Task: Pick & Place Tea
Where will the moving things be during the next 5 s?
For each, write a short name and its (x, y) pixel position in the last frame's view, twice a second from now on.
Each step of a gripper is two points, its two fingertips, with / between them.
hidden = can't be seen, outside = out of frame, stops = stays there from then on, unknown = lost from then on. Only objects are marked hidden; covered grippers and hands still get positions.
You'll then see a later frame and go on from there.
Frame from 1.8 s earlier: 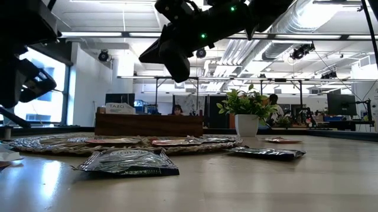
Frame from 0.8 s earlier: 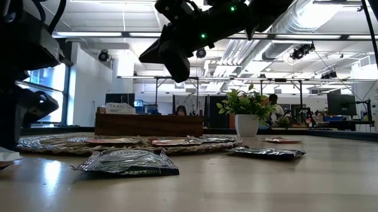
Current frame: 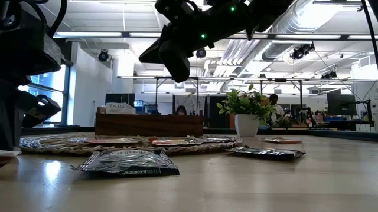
white and orange tea packet: (2, 154) (27, 138) (107, 72) (112, 87) (117, 101) (122, 113) stops
robot's left gripper: (3, 158)/(1, 158) (47, 122)/(47, 122) (107, 61)/(107, 61) (117, 84)/(117, 84) (119, 91)/(120, 91) (114, 89)/(119, 92) (69, 33)/(68, 28) outside outside (11, 63)/(3, 56) (19, 60)/(12, 53)
robot's right gripper: (139, 58)/(140, 57) (138, 57)/(139, 55) (122, 35)/(124, 36) (117, 27)/(119, 29) (117, 27)/(118, 29) (118, 28)/(119, 29) (116, 23)/(117, 25) (115, 22)/(115, 24) (148, 95)/(152, 99) (238, 92)/(236, 91) (270, 131)/(269, 128)

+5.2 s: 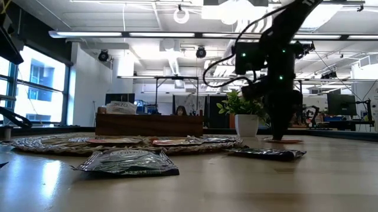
orange tea packet: (282, 141) (276, 140) (242, 122) (179, 76) (151, 96) (150, 120) (150, 122) (150, 122) hidden hidden hidden
orange and red tea packet: (114, 141) (114, 141) (114, 141) (114, 141) (114, 141) (114, 141) (114, 141) (114, 141) (115, 140) (116, 139) (123, 127)
robot's left gripper: (19, 60)/(12, 53) (20, 60)/(12, 53) (23, 58)/(15, 52) (43, 48)/(38, 41) (53, 38)/(50, 32) (54, 37)/(51, 31) (54, 37)/(50, 31) (54, 37)/(50, 31) (56, 34)/(52, 27) stops
robot's right gripper: (278, 144)/(276, 141) (278, 150)/(278, 149) (225, 113)/(225, 113) (181, 41)/(181, 41) (151, 95)/(151, 95) (153, 105)/(153, 105) (152, 103)/(155, 97) (120, 95)/(127, 90) (115, 107)/(129, 106) (130, 147)/(141, 146) (134, 115)/(134, 115)

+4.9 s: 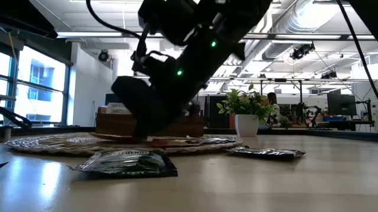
orange and red tea packet: (117, 138) (145, 98) (157, 103) (158, 109) (156, 115) (155, 116) (155, 117) (154, 114) (153, 101) (155, 99) (155, 109)
robot's right gripper: (135, 136)/(136, 135) (147, 68)/(147, 68) (155, 90)/(155, 90) (152, 91)/(152, 90) (150, 85)/(152, 80) (168, 96)/(173, 95) (164, 105)/(170, 107) (165, 108)/(168, 109) (155, 84)/(155, 84) (163, 81)/(163, 81) (162, 92)/(162, 92)

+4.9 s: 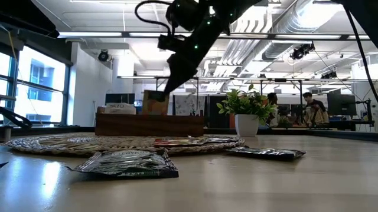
orange and red tea packet: (155, 106) (153, 119) (152, 124) stops
orange and red tea packet: (180, 142) (180, 142) (180, 142) (180, 142) (180, 142) (180, 142) (179, 142) (178, 140) (177, 139) (173, 126) (157, 101)
robot's left gripper: (58, 33)/(54, 26) (58, 32)/(55, 26) (44, 43)/(38, 37) (44, 38)/(38, 29) (15, 44)/(2, 31) (54, 26)/(49, 15) (54, 26)/(49, 15) (52, 27)/(46, 16) stops
robot's right gripper: (164, 93)/(164, 93) (162, 94)/(163, 94) (148, 85)/(149, 84) (162, 87)/(168, 89) (179, 131)/(187, 133) (195, 125)/(203, 127) (198, 134)/(207, 136) (198, 145)/(207, 147) (198, 146)/(199, 146) (189, 116)/(190, 116) (154, 77)/(154, 77)

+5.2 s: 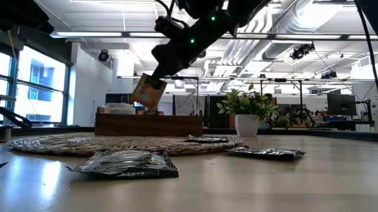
orange and red tea packet: (149, 91) (154, 100) (153, 115) (151, 122) stops
robot's left gripper: (52, 27)/(46, 17) (52, 27)/(46, 17) (52, 27)/(46, 17) (46, 31)/(39, 20) (36, 36)/(27, 25) (3, 46)/outside (3, 46)/outside (3, 46)/outside (3, 46)/outside (5, 46)/outside outside
robot's right gripper: (152, 77)/(152, 77) (158, 87)/(158, 87) (157, 96)/(158, 95) (122, 64)/(127, 64) (104, 37)/(111, 43) (105, 40)/(111, 44) (106, 42)/(112, 46) (106, 41)/(112, 46) (102, 36)/(109, 42) (88, 5)/(97, 16) (45, 21)/(59, 34)

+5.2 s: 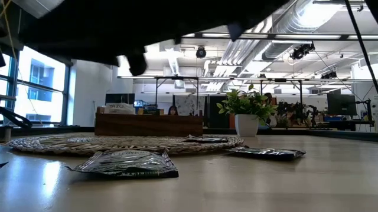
robot's left gripper: outside outside outside outside outside outside outside outside outside outside (5, 84)/(5, 84)
robot's right gripper: (16, 37)/(31, 45) outside outside outside outside outside outside outside outside outside outside

